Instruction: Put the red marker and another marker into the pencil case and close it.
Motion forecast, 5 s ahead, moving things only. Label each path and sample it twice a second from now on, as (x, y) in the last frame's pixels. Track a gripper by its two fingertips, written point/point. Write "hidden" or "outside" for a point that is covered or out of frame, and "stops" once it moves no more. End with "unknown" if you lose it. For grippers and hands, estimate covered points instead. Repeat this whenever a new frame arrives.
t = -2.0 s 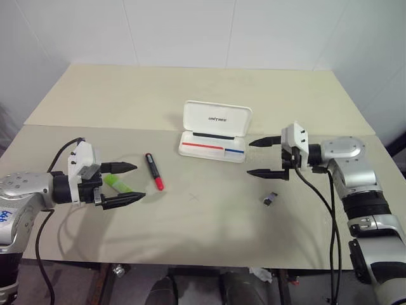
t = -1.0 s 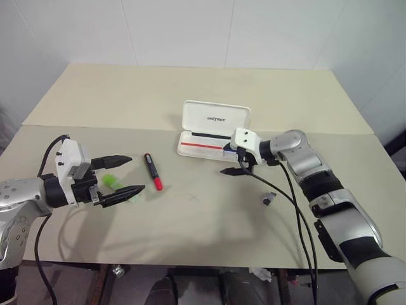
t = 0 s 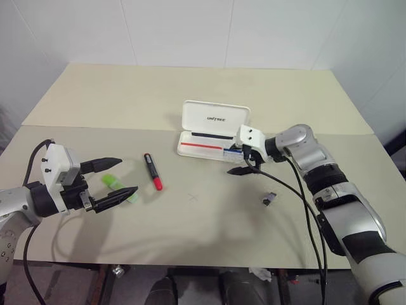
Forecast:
white pencil case: (214, 131) (214, 131) (211, 132) (211, 139) (211, 168) (214, 172) (213, 170) (213, 172) (217, 172) (219, 172) (220, 172)
green highlighter: (121, 188) (121, 188) (120, 188) (122, 187) (122, 187) (122, 187) (122, 187) (122, 187) (126, 186) (128, 185) (130, 185)
left gripper: (122, 160)/(138, 187) (122, 160)/(139, 188) (121, 160)/(139, 188) (126, 158)/(142, 185) (133, 157)/(147, 185) (134, 158)/(147, 185) (132, 158)/(146, 185) (126, 159)/(141, 183) (121, 154)/(143, 167) (136, 149)/(160, 153) (146, 153)/(169, 154)
right gripper: (230, 149)/(227, 172) (223, 156)/(222, 176) (223, 159)/(221, 165) (226, 171)/(224, 177) (228, 196)/(227, 203) (231, 196)/(232, 211) (231, 186)/(236, 216) (237, 171)/(240, 202) (246, 157)/(244, 187) (254, 156)/(252, 185) (258, 155)/(255, 184)

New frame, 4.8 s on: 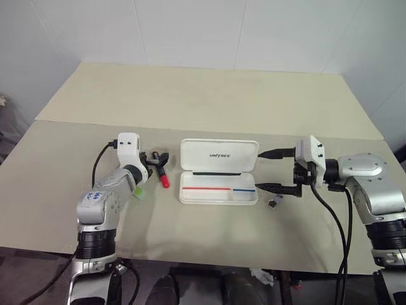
red and black marker: (160, 170) (163, 169) (150, 153) (139, 131) (186, 129) (208, 163) (215, 171) (222, 170) (221, 179) stops
left gripper: (144, 152)/(168, 153) (148, 154)/(170, 156) (145, 136)/(158, 138) (145, 110)/(152, 114) (211, 115)/(214, 125) (233, 158)/(235, 166) (239, 166)/(240, 173) (246, 166)/(246, 173) (248, 154)/(251, 180) (206, 138)/(228, 144) (174, 149)/(203, 146)
right gripper: (258, 156)/(255, 185) (258, 153)/(254, 182) (258, 152)/(254, 181) (259, 151)/(254, 180) (269, 155)/(266, 186) (275, 169)/(273, 198) (274, 170)/(270, 199) (273, 169)/(269, 197) (273, 168)/(268, 196) (274, 167)/(270, 195) (274, 164)/(271, 192)

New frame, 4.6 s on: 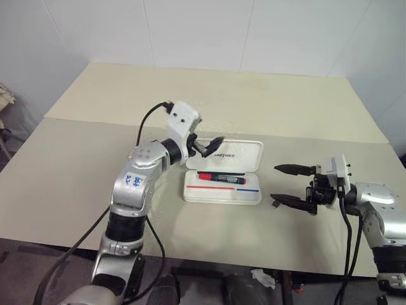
green highlighter: hidden hidden hidden hidden hidden (143, 145) (187, 155) (204, 176) (208, 187) (213, 188) (215, 191)
left gripper: (197, 135)/(224, 137) (168, 152)/(197, 148) (139, 169)/(171, 158) (116, 183)/(150, 166) (130, 158)/(152, 150) (145, 133)/(155, 134) (198, 145)/(204, 156) (219, 168)/(223, 182) (222, 179)/(225, 193) (227, 181)/(229, 194) (232, 181)/(233, 196)
right gripper: (274, 167)/(270, 195) (274, 163)/(271, 191) (273, 160)/(271, 187) (272, 156)/(271, 183) (273, 156)/(272, 183) (275, 156)/(272, 184) (277, 159)/(275, 186) (281, 165)/(279, 193) (283, 168)/(281, 197) stops

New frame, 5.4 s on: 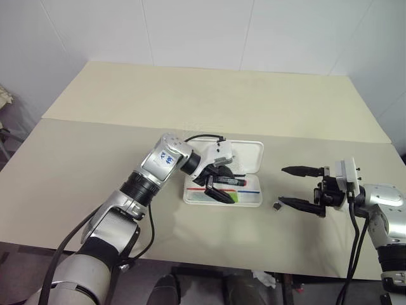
small black eraser in sleeve: (280, 204) (279, 203) (278, 202) (276, 201) (276, 201) (275, 195) (264, 188) (251, 189) (245, 190) (247, 193) (248, 196)
left gripper: (234, 177)/(235, 203) (225, 173)/(229, 202) (216, 170)/(223, 202) (193, 175)/(199, 207) (175, 173)/(181, 206) (167, 171)/(173, 204) (162, 168)/(168, 200) (157, 166)/(162, 198) (155, 165)/(160, 196) (153, 158)/(160, 188) (148, 149)/(157, 177)
right gripper: (281, 170)/(278, 198) (279, 169)/(278, 197) (277, 168)/(279, 196) (271, 178)/(279, 205) (269, 186)/(280, 213) (271, 188)/(278, 203) (264, 185)/(266, 193) (252, 185)/(253, 194) (245, 183)/(245, 193) (247, 168)/(249, 190) (252, 160)/(254, 189)

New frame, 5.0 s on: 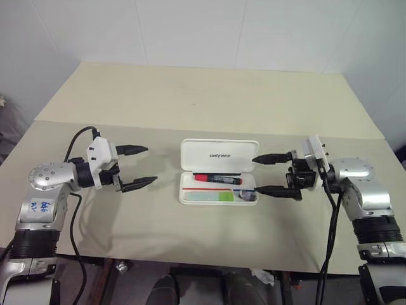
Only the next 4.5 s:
white pencil case: (220, 172) (220, 172) (220, 172) (221, 172) (223, 177) (225, 186) (222, 187) stops
left gripper: (148, 149)/(157, 177) (147, 141)/(152, 155) (151, 133)/(152, 136) (175, 135)/(176, 138) (194, 150)/(195, 154) (196, 166)/(197, 168) (193, 163)/(194, 166) (191, 160)/(192, 163) (174, 160)/(175, 175) (158, 162)/(159, 191)
right gripper: (252, 160)/(254, 189) (256, 160)/(256, 188) (260, 160)/(259, 188) (266, 162)/(263, 189) (274, 165)/(272, 192) (278, 164)/(278, 193) (276, 160)/(275, 188) (275, 155)/(273, 182) (270, 149)/(268, 175) (266, 143)/(264, 168)

